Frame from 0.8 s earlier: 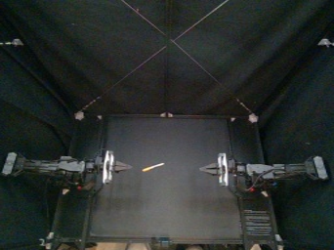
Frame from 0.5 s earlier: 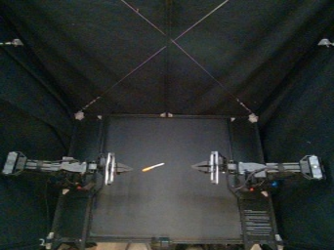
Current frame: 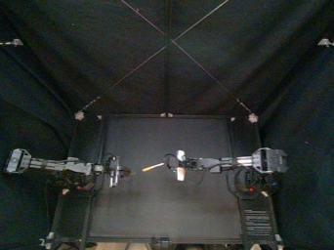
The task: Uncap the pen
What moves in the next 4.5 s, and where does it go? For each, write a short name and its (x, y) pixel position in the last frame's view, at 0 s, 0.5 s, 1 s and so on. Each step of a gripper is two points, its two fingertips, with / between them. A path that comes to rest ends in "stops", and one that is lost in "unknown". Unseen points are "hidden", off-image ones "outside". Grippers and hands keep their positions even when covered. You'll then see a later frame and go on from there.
white pen body: (156, 166) (156, 166) (156, 166) (156, 166) (156, 166) (151, 172) (148, 172) (145, 172) (145, 171) (150, 171)
orange pen cap: (147, 169) (147, 169) (147, 169) (147, 169) (147, 166) (141, 173) (137, 173) (134, 173) stops
robot's left gripper: (133, 173)/(133, 176) (133, 172)/(132, 178) (133, 172)/(132, 179) (133, 172)/(132, 178) (133, 171)/(132, 178) (133, 167)/(132, 179) (133, 165)/(132, 178) (135, 166)/(134, 178) (135, 169)/(135, 174) (135, 169)/(135, 174)
robot's right gripper: (170, 170)/(170, 169) (162, 170)/(162, 161) (162, 171)/(162, 162) (163, 172)/(164, 164) (166, 171)/(166, 167) (160, 176)/(160, 172) (155, 177)/(154, 173) (152, 177)/(152, 173) (153, 176)/(152, 172) (161, 177)/(160, 173)

